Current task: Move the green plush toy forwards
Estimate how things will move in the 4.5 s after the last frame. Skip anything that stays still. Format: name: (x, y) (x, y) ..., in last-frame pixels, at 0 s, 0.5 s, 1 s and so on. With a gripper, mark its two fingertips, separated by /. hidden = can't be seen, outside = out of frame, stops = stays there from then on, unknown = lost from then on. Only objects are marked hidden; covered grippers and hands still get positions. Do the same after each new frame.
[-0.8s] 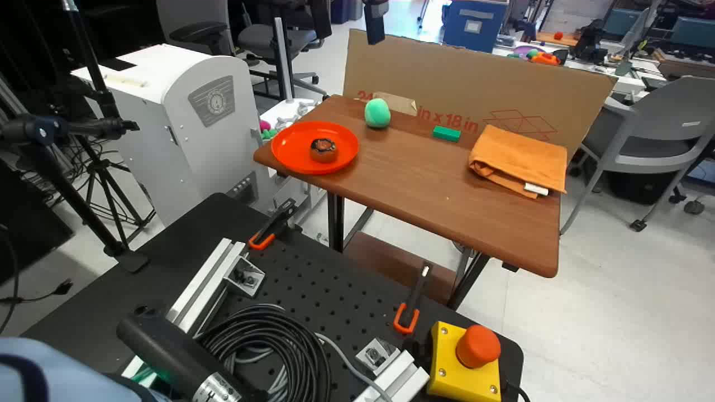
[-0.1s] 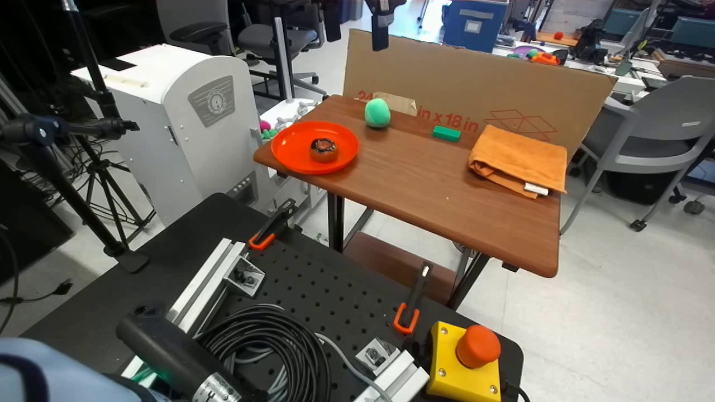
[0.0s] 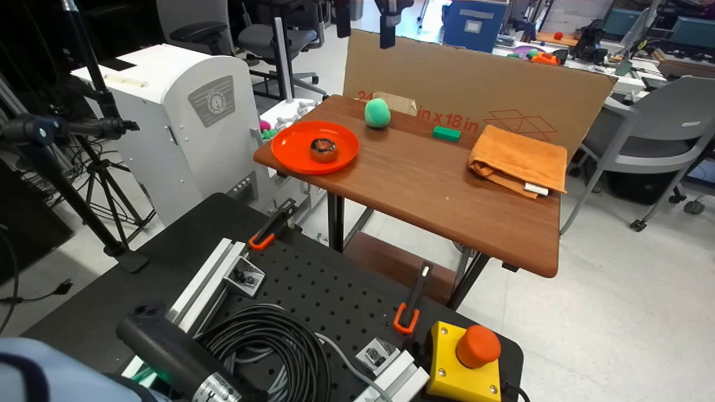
green plush toy: (378, 113) (378, 113) (378, 113) (377, 112) (376, 112) (374, 109) (376, 105) (400, 128) (418, 166) (420, 177)
gripper: (386, 47)/(346, 38) (397, 58)/(368, 47) (385, 80)/(362, 71) (388, 96)/(368, 90) (385, 113)/(367, 107) (381, 119)/(373, 116) (379, 109)/(374, 108) (406, 136)/(400, 135) (428, 180)/(420, 178) (433, 184)/(411, 177)

